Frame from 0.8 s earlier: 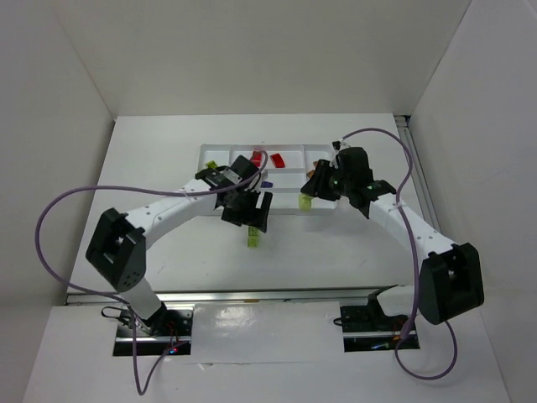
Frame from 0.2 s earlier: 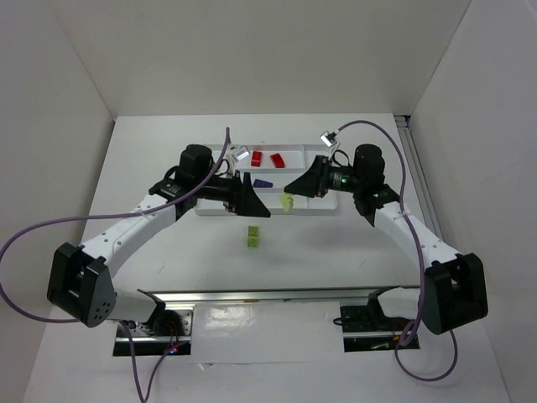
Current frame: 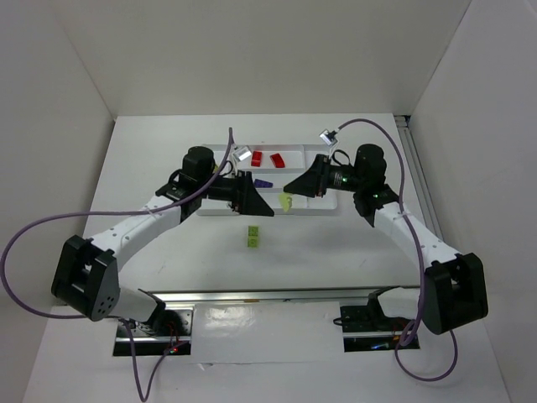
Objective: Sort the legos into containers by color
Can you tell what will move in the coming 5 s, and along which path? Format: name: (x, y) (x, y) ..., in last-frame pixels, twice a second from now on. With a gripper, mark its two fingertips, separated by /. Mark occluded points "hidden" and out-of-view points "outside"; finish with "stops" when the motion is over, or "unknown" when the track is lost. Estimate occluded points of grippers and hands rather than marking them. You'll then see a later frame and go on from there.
light green lego brick: (286, 206) (283, 210) (272, 210) (254, 199) (243, 196) (243, 198) (243, 197) (243, 197) hidden (243, 197) (243, 197)
light green lego brick: (284, 198) (282, 201) (286, 193) (286, 184) (278, 189) (271, 194) hidden hidden (269, 195) stops
robot's left gripper: (267, 209)/(274, 213) (277, 203)/(281, 207) (278, 205)/(280, 207) (249, 191)/(254, 191) (237, 196)/(245, 194) (233, 196)/(250, 193) (219, 181)/(241, 178) (210, 177)/(232, 172) (232, 236)/(256, 238) (243, 245)/(263, 245) (245, 244)/(258, 244)
robot's right gripper: (284, 188)/(286, 186) (277, 194)/(278, 192) (277, 191)/(279, 190) (282, 175)/(289, 176) (273, 186)/(281, 187) (265, 189)/(278, 191) (265, 193)/(282, 193) (247, 233)/(271, 229) (281, 205)/(304, 208) (296, 199)/(319, 203) (296, 199)/(319, 204)

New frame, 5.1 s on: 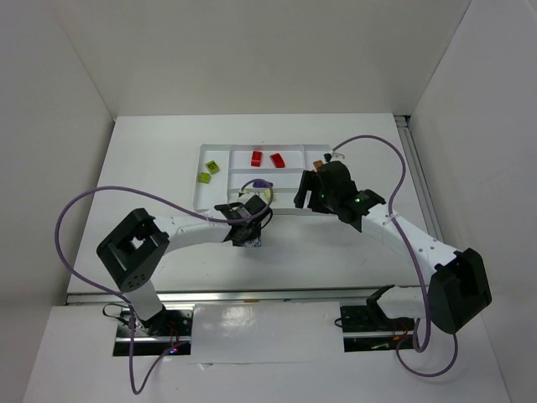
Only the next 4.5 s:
lime square lego brick: hidden (258, 215) (267, 211) (268, 214) (268, 216) (261, 212) hidden hidden (258, 202) (258, 202)
lime square lego brick: hidden (259, 207) (268, 200) (271, 205) (272, 206) (283, 195) (289, 187) hidden (295, 201) (295, 201)
robot's left gripper: (246, 243)/(256, 243) (249, 225)/(258, 227) (264, 216)/(268, 219) (267, 218)/(269, 222) (269, 219)/(270, 223) (263, 213)/(265, 218) (254, 203)/(261, 203) (250, 198)/(258, 198) (245, 201)/(267, 202) (219, 161)/(246, 161)
robot's right gripper: (296, 199)/(319, 204) (297, 198)/(316, 203) (285, 196)/(296, 193) (273, 214)/(276, 201) (270, 209)/(270, 203) (278, 194)/(282, 192) (289, 188)/(297, 190) (292, 190)/(300, 192) (286, 186)/(310, 190) (329, 182)/(354, 193)

